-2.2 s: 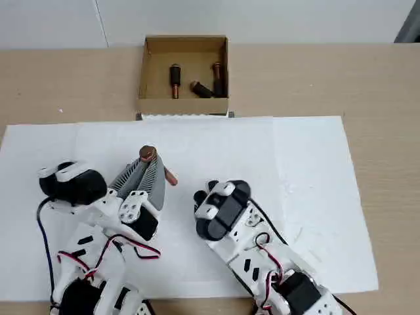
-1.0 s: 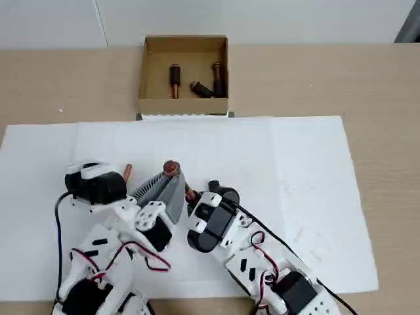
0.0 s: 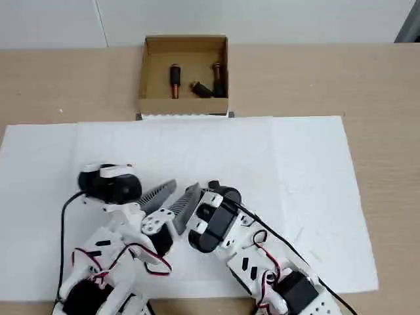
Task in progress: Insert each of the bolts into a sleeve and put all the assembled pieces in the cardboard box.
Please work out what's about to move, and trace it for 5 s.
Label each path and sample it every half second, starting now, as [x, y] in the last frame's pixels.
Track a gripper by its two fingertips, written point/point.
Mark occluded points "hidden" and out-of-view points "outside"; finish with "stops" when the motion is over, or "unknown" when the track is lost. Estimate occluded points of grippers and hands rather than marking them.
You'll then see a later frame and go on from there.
copper bolt: hidden hidden [233, 153] hidden hidden hidden hidden hidden hidden [209, 72] [209, 72]
black sleeve: hidden hidden [232, 152] [217, 115] [213, 74] [204, 64] hidden hidden hidden hidden hidden
left gripper: [175, 182]/[198, 184] [149, 182]/[165, 184] [123, 182]/[132, 183] [118, 182]/[125, 183] stops
right gripper: [191, 209]/[203, 196] [205, 184]/[219, 174] [218, 159]/[235, 152] [207, 118]/[224, 112] [206, 80]/[220, 74] [198, 70]/[212, 64] [195, 72]/[211, 65] [195, 75]/[214, 65] [195, 78]/[217, 65] [203, 78]/[224, 69] [212, 92]/[233, 84]

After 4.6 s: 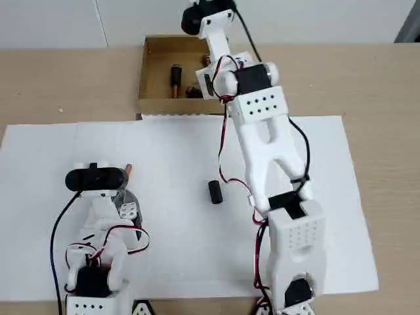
black sleeve: [215, 192] [215, 192] [215, 192] [215, 192] [215, 192] [215, 192] hidden [215, 192] [213, 190] [209, 180] hidden
right gripper: [205, 78]/[226, 70] [214, 96]/[235, 88] [223, 118]/[243, 111] [230, 159]/[249, 153] [228, 173]/[248, 165] [221, 184]/[241, 176] [208, 193]/[228, 185] [204, 196]/[224, 188] [206, 193]/[219, 187] [205, 181]/[220, 176] [215, 179]/[231, 173]

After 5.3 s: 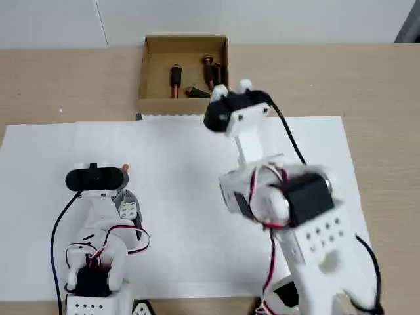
copper bolt: [119, 186] [119, 186] [119, 186] [119, 186] [119, 186] [119, 186] [119, 186] [119, 186] [115, 181] [108, 168] [96, 153]
black sleeve: hidden hidden [272, 192] [278, 195] [284, 198] stops
left gripper: [115, 182]/[123, 184] [115, 182]/[123, 184] [114, 181]/[122, 182] [109, 178]/[120, 179] [104, 175]/[118, 176] [103, 179]/[119, 182] [104, 186]/[121, 191] [107, 192]/[122, 198] [108, 190]/[120, 194] [101, 179]/[112, 180] [95, 166]/[106, 161]
right gripper: [231, 191]/[247, 185] [248, 200]/[264, 195] [264, 196]/[281, 194] [270, 199]/[286, 197] [275, 201]/[292, 200] [276, 201]/[293, 200] [276, 201]/[293, 200] [276, 201]/[293, 200] [276, 200]/[293, 199] stops

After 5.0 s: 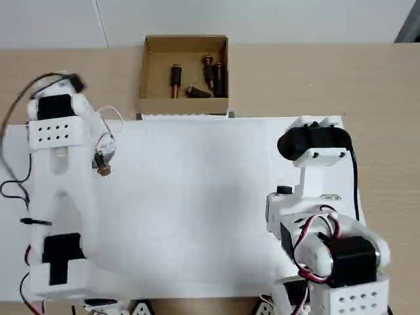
copper bolt: [96, 153] [96, 175] [94, 163] [106, 177] [106, 177] [106, 177] [106, 177] [106, 177] [106, 180] [107, 175] [119, 154]
left gripper: [95, 166]/[106, 161] [104, 183]/[107, 171] [104, 169]/[107, 157] [99, 171]/[109, 144] [86, 164]/[108, 161] [83, 159]/[104, 173] [90, 157]/[100, 182] [108, 164]/[114, 190] [114, 168]/[118, 195] [117, 169]/[119, 180] [129, 146]/[133, 156]

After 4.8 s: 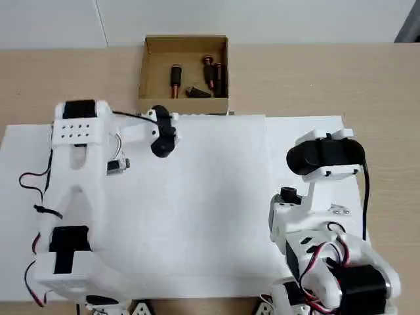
copper bolt: [108, 166] [136, 136] [143, 157] [149, 166] [159, 172] [161, 172] [162, 171] [163, 170] [165, 177] [177, 178] [191, 177]
black sleeve: [289, 196] [291, 193] [284, 177] [241, 173] [194, 193] [181, 194] [177, 189] [173, 184] [171, 182] [178, 177] [186, 171]
left gripper: [119, 159]/[121, 170] [144, 127]/[150, 136] [150, 143]/[162, 149] [146, 154]/[161, 156] [143, 160]/[158, 159] [143, 161]/[158, 159] [144, 161]/[159, 158] [145, 161]/[159, 157] [148, 168]/[163, 164] [146, 166]/[163, 163] [142, 163]/[161, 159]
right gripper: [278, 197]/[297, 199] [280, 194]/[301, 196] [273, 177]/[293, 178] [231, 175]/[249, 171] [188, 198]/[202, 188] [176, 199]/[189, 188] [172, 194]/[184, 183] [168, 189]/[180, 178] [166, 187]/[178, 173] [172, 183]/[184, 168] [180, 177]/[192, 161]

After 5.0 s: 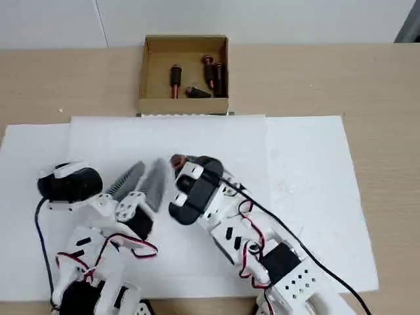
copper bolt: [191, 177] hidden [238, 116] hidden hidden hidden hidden [204, 85] stops
black sleeve: [186, 171] [229, 163] [236, 112] hidden hidden hidden hidden [201, 83] stops
left gripper: [142, 163]/[161, 159] [103, 167]/[117, 167] [106, 171]/[119, 171] stops
right gripper: [180, 177]/[192, 161] [220, 167]/[238, 159] [226, 117]/[245, 112] [214, 105]/[231, 99] [202, 92]/[218, 85] [190, 81]/[209, 72] [197, 76]/[217, 67] [214, 67]/[235, 58] [276, 40]/[297, 34] [312, 64]/[333, 63] [327, 111]/[349, 113]

